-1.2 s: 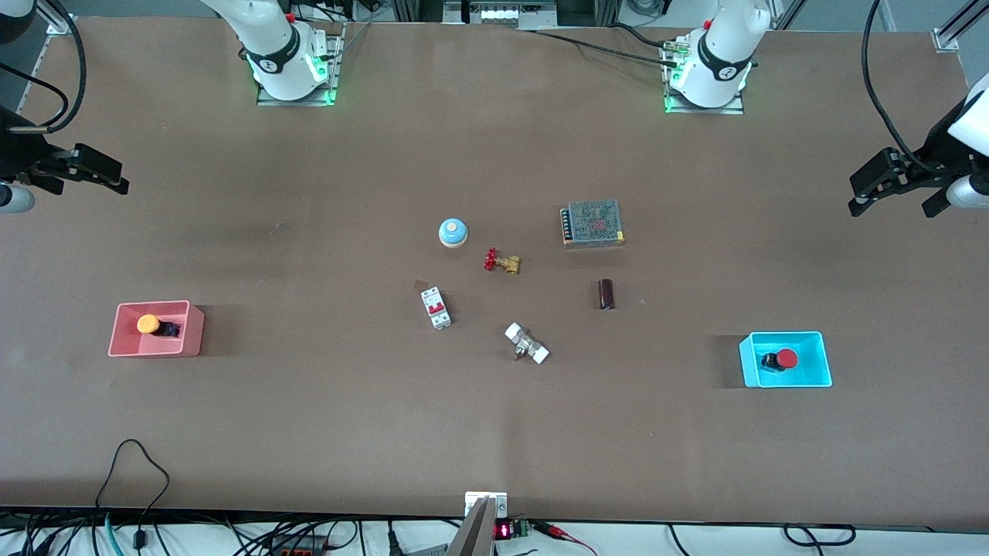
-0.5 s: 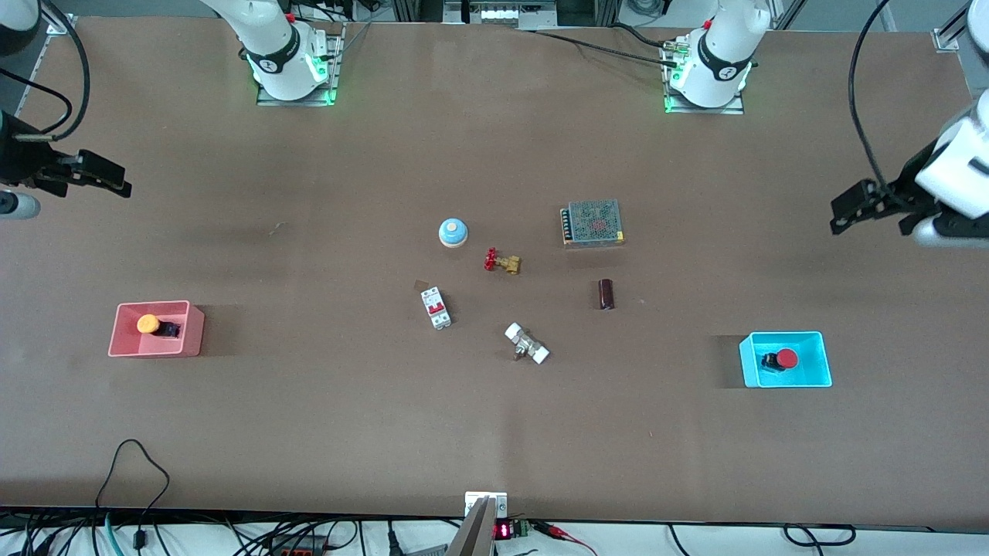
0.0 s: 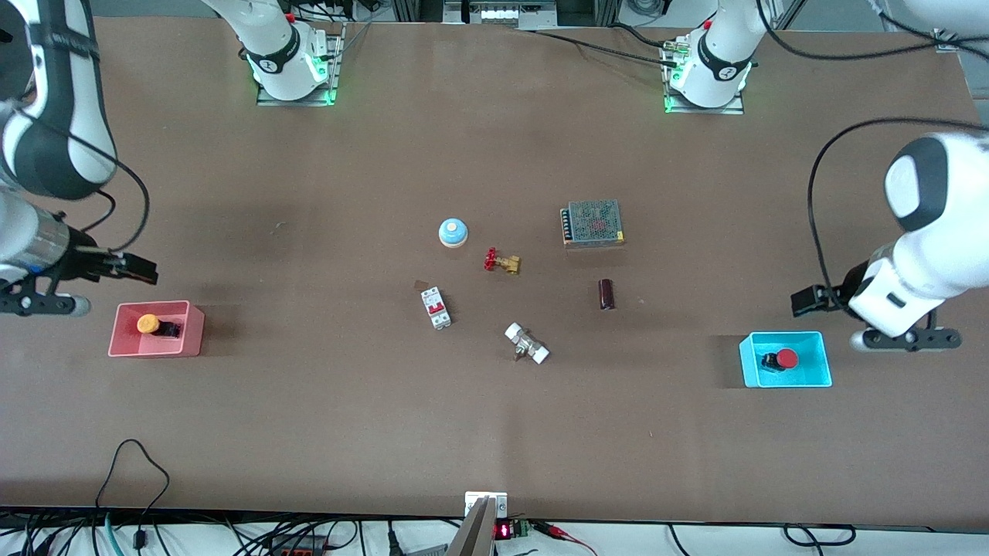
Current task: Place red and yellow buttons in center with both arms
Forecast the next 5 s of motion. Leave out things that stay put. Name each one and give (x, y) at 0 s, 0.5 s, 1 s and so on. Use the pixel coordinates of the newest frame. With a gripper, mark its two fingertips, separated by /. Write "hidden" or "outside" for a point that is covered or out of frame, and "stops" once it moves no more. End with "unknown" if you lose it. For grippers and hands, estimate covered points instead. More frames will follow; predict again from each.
yellow push button: (158, 326) (158, 326) (158, 326) (158, 326) (158, 326) (158, 326) (158, 326) (158, 326) (144, 325) (154, 323) (207, 318)
red push button: (780, 360) (780, 360) (782, 360) (785, 360) (789, 358) (756, 344) (683, 341) (662, 343) stops
robot's left gripper: (795, 313)/(847, 312) (773, 347)/(818, 344) (757, 361)/(797, 358) (776, 366)/(792, 365) (796, 366)/(813, 365) (745, 352)/(763, 351) (678, 346)/(694, 343) (657, 348)/(673, 345) (648, 349)/(663, 345) (641, 350)/(667, 344) (650, 360)/(692, 350)
robot's right gripper: (100, 278)/(152, 280) (114, 309)/(163, 308) (116, 323)/(164, 319) (124, 325)/(170, 319) (128, 323)/(173, 317) (139, 327)/(181, 320) (140, 329)/(179, 323) (145, 328)/(172, 323) (146, 332)/(165, 328) (119, 316)/(141, 311) (213, 309)/(234, 304)

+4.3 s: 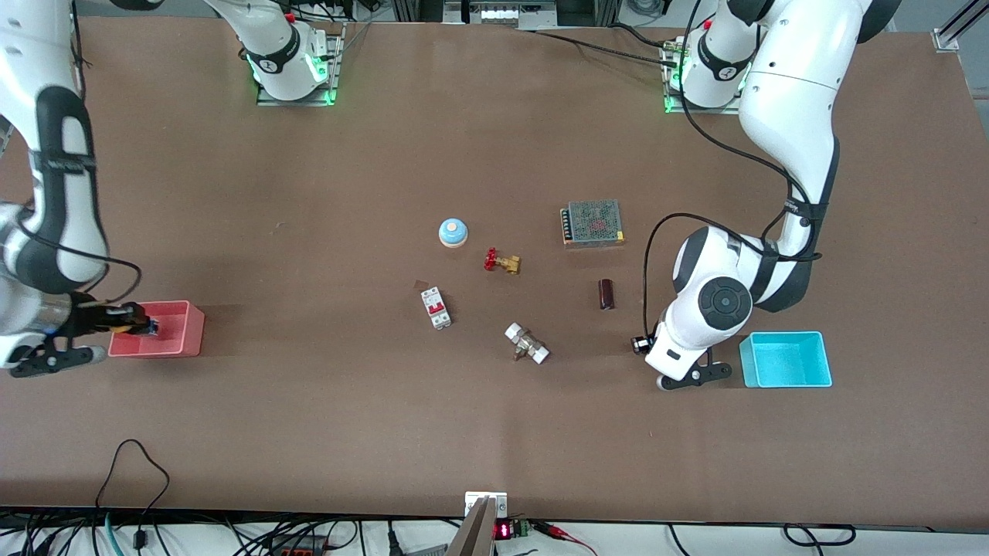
yellow push button: (133, 324) (186, 320) (240, 315) (287, 314) (314, 322) stops
robot's left gripper: (643, 349)/(665, 344) (641, 356)/(681, 347) (684, 357)/(730, 346) (740, 332)/(792, 324) (808, 298)/(869, 298) (849, 256)/(917, 262) (851, 223)/(920, 230) (865, 216)/(937, 222) (867, 210)/(938, 217) stops
robot's right gripper: (125, 325)/(146, 321) (174, 311)/(196, 305) (256, 308)/(276, 304) (275, 317)/(294, 314) (301, 323)/(320, 320) (305, 329)/(323, 326) (300, 335)/(331, 330) (234, 329)/(284, 328) (171, 299)/(225, 300) (97, 254)/(153, 258) (51, 203)/(113, 206)

